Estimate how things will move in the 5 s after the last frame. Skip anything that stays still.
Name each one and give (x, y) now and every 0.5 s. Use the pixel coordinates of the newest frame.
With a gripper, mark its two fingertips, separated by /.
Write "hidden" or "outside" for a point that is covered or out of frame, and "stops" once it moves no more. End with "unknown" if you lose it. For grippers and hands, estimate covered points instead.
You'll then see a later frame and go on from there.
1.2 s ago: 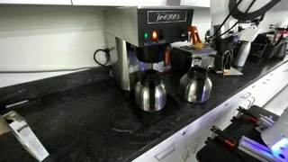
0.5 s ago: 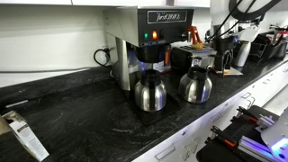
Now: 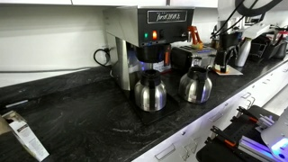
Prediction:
gripper: (232, 65)/(223, 72) (245, 61)/(233, 68) (245, 61)/(233, 69) (240, 58)/(227, 64) (235, 47)/(220, 49) (236, 46)/(220, 48) (236, 47)/(220, 49) (225, 52)/(212, 53) (220, 53)/(208, 54) (221, 54)/(208, 54) (217, 52)/(206, 53)

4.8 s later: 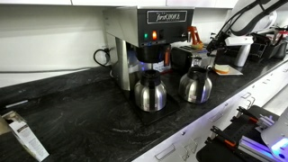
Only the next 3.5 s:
gripper: (220, 54)/(208, 55) (210, 53)/(202, 54) (205, 54)/(203, 54) (201, 54)/(201, 54) (200, 53)/(199, 53) (199, 57)/(198, 57) (198, 59)/(198, 59) (197, 61)/(197, 61)

